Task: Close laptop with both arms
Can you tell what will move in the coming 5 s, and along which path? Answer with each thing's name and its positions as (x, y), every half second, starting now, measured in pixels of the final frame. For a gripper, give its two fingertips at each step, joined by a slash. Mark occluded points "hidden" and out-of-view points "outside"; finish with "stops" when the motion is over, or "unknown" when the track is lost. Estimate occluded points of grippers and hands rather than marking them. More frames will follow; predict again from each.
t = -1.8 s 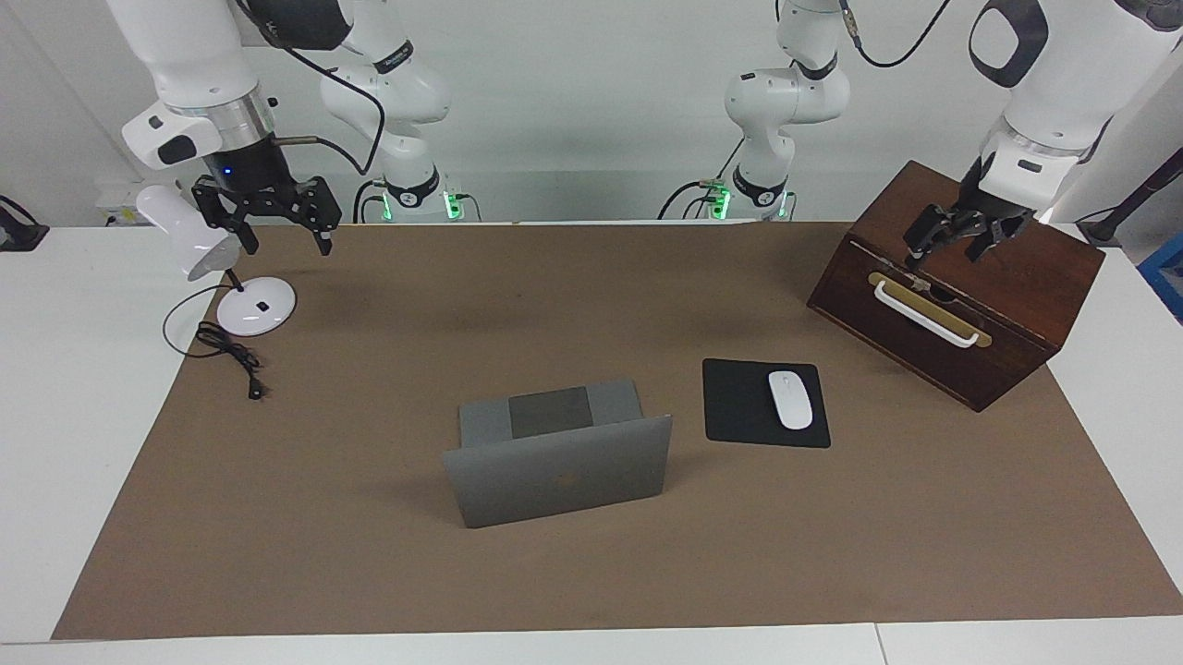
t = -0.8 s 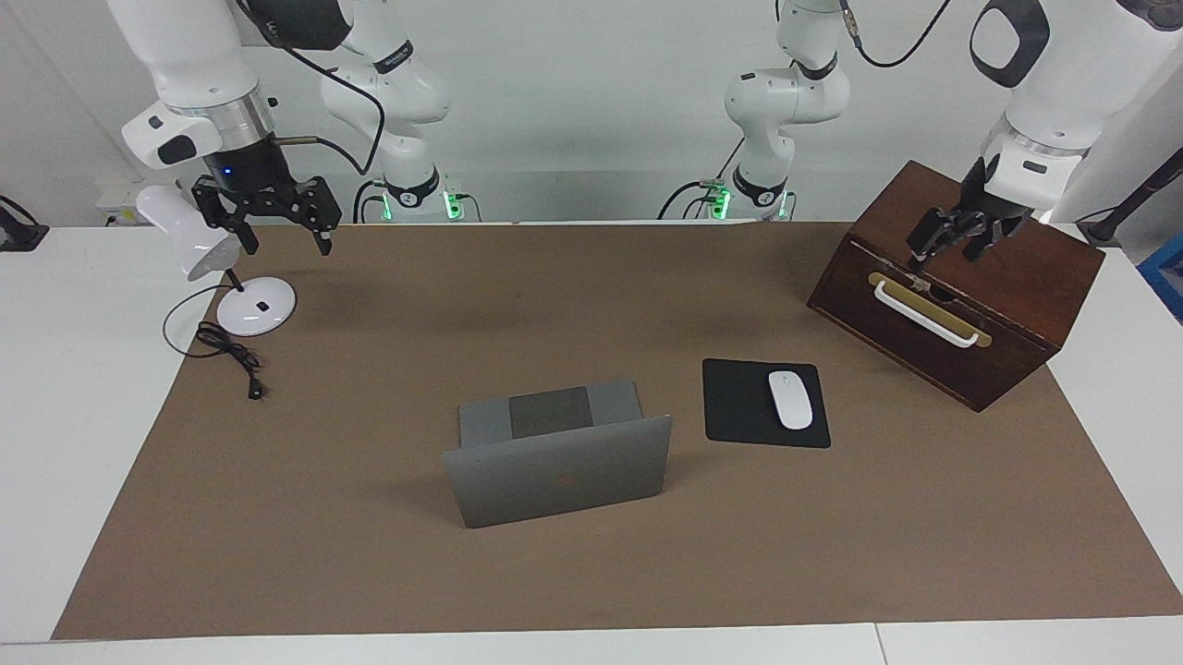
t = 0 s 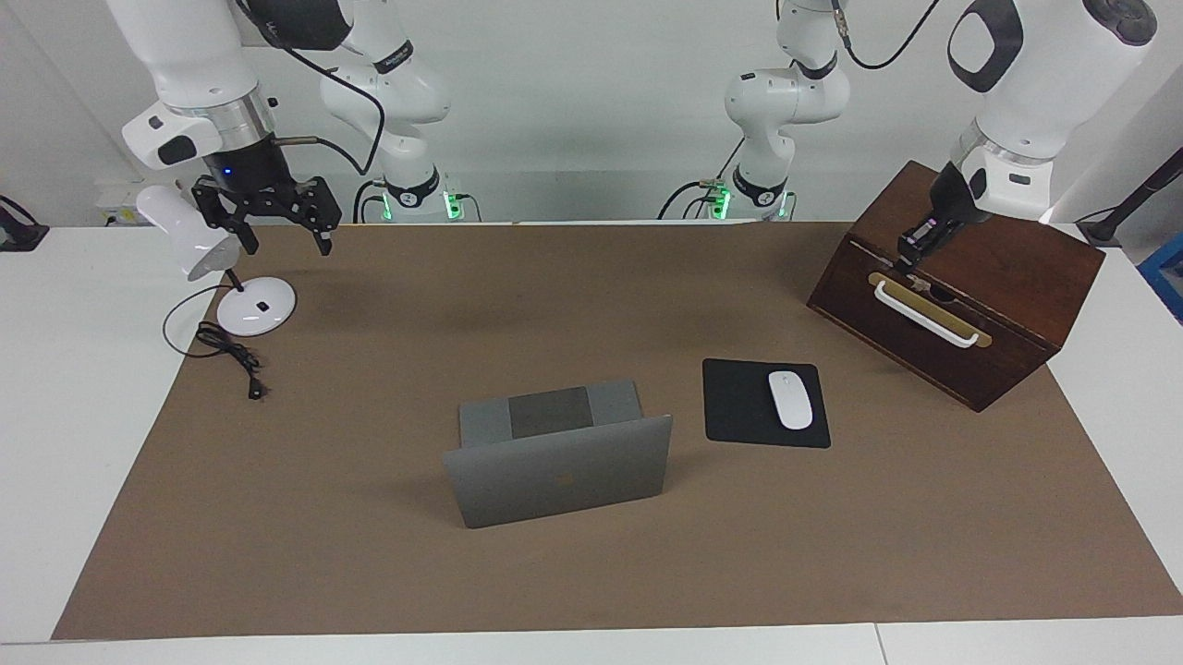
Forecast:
robot's left gripper: (905, 269)/(905, 269) (866, 274)/(866, 274) (832, 292)/(832, 291) (786, 316)/(786, 315) (756, 335)/(756, 335) (723, 369)/(722, 369) (686, 375)/(686, 374) (657, 380)/(657, 380) (633, 382)/(632, 382) stops
robot's right gripper: (256, 251)/(324, 252) (256, 251)/(324, 252) (257, 251)/(325, 252) (259, 251)/(328, 252) (285, 258)/(313, 258) (304, 260)/(304, 260) (322, 275)/(322, 275) (377, 306)/(377, 306) (432, 340)/(432, 340) (468, 370)/(469, 369) (499, 406)/(499, 406)

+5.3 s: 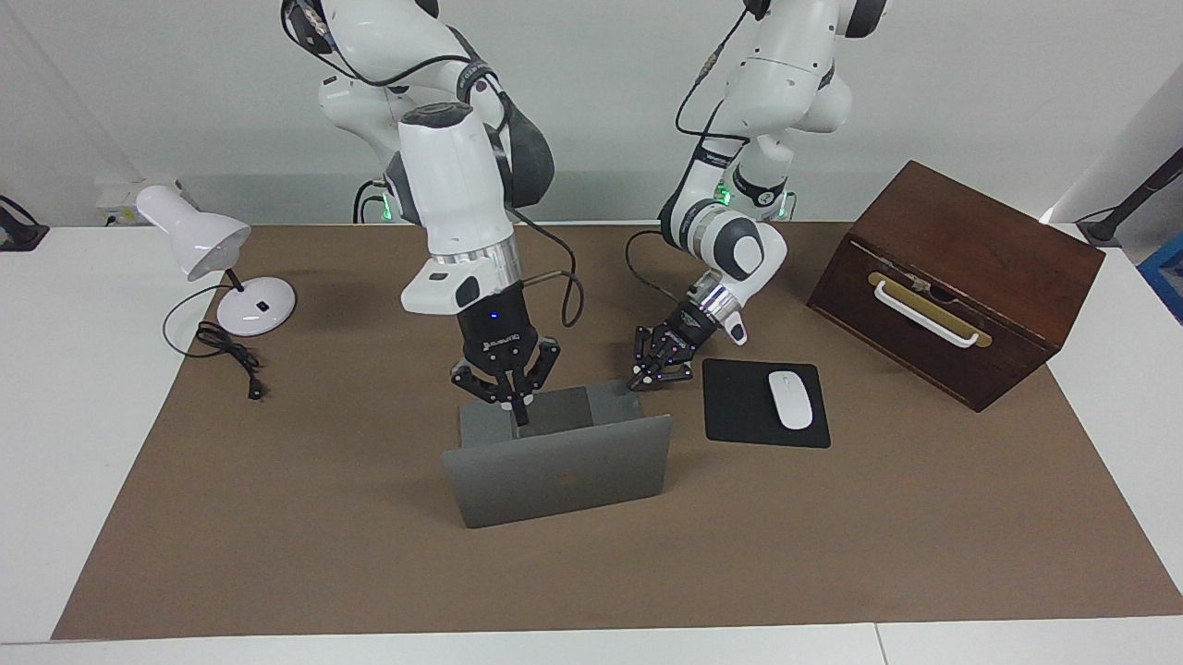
robot's right gripper: (521, 424)/(522, 424) (547, 452)/(547, 452) (558, 473)/(559, 473) (560, 475)/(560, 475) (562, 479)/(562, 479) (568, 472)/(568, 472) (569, 467)/(569, 467) (568, 464)/(569, 464) (566, 458)/(567, 458) stops

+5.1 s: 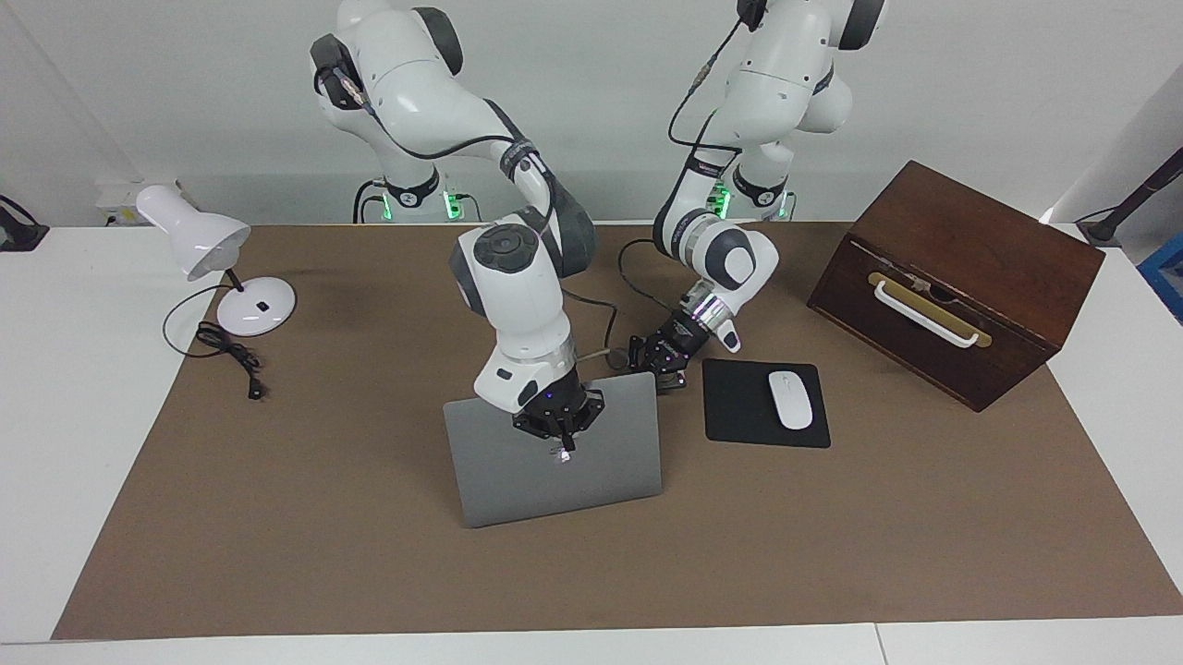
robot's right gripper: (569, 449)/(570, 449) (568, 446)/(568, 446) (566, 444)/(567, 444) (564, 442)/(564, 442) (562, 440)/(563, 440) (563, 439)/(563, 439) (562, 438)/(563, 438) (562, 437)/(563, 437) (559, 433)/(559, 433) (554, 429)/(555, 429) (543, 423)/(543, 423)

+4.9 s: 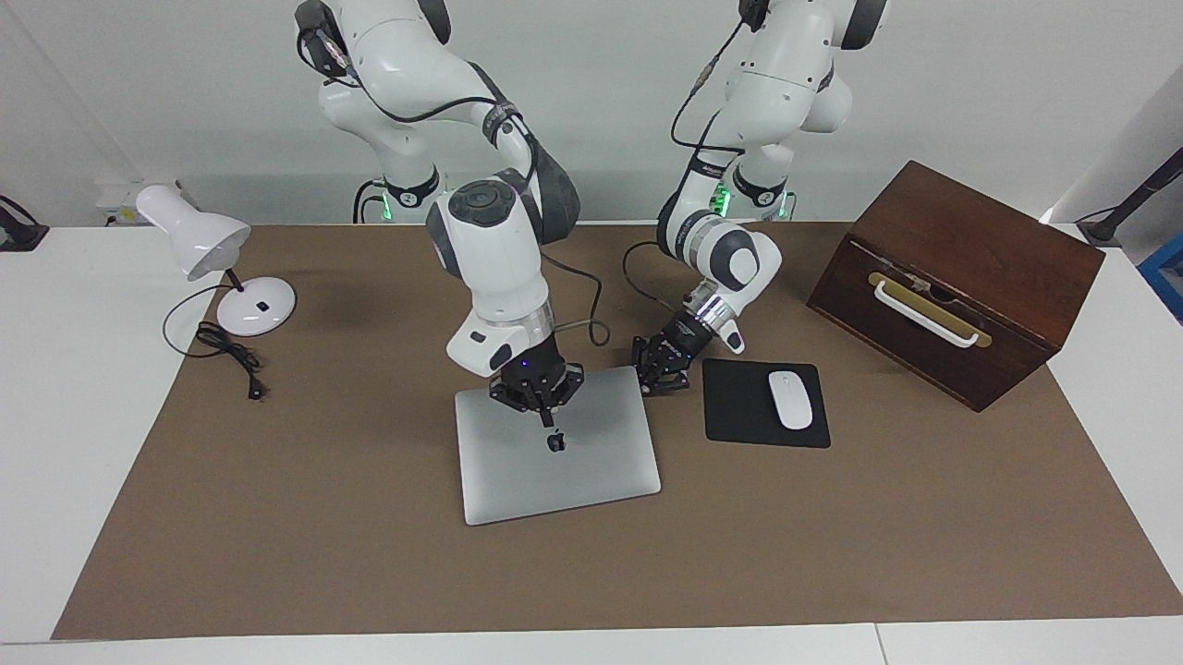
robot's left gripper: (631, 402)/(631, 401) (651, 403)/(651, 403) (665, 400)/(664, 400) (687, 396)/(686, 395) (742, 416)/(742, 416) (787, 446)/(787, 446) (835, 461)/(835, 460) (894, 426)/(894, 426) (916, 365)/(916, 365) (929, 283)/(929, 283) (925, 262)/(944, 252)
robot's right gripper: (548, 424)/(548, 424) (521, 417)/(521, 417) (473, 398)/(473, 398) (438, 369)/(439, 369) (406, 332)/(406, 332) (366, 310)/(367, 310) (341, 285)/(341, 285) (319, 263)/(320, 263) (297, 255)/(341, 252) (266, 236)/(341, 231) (270, 227)/(344, 222)

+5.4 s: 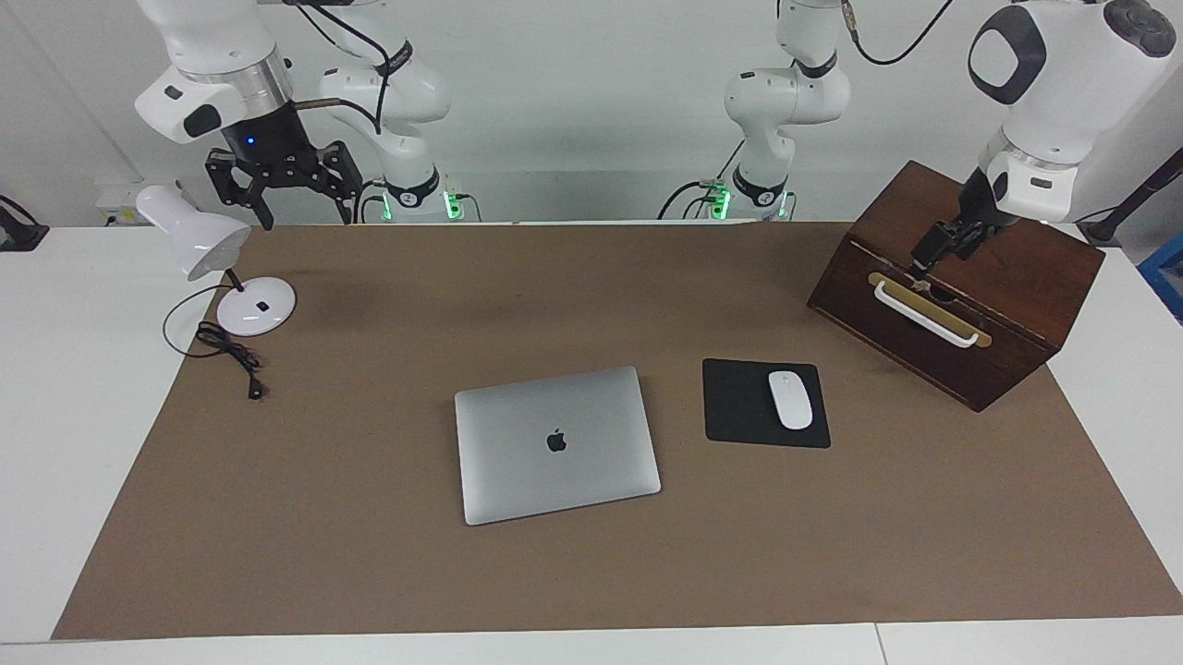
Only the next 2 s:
robot's left gripper: (919, 274)/(960, 254) (910, 279)/(962, 269) (901, 285)/(956, 277) (908, 276)/(964, 269) (900, 268)/(958, 261)

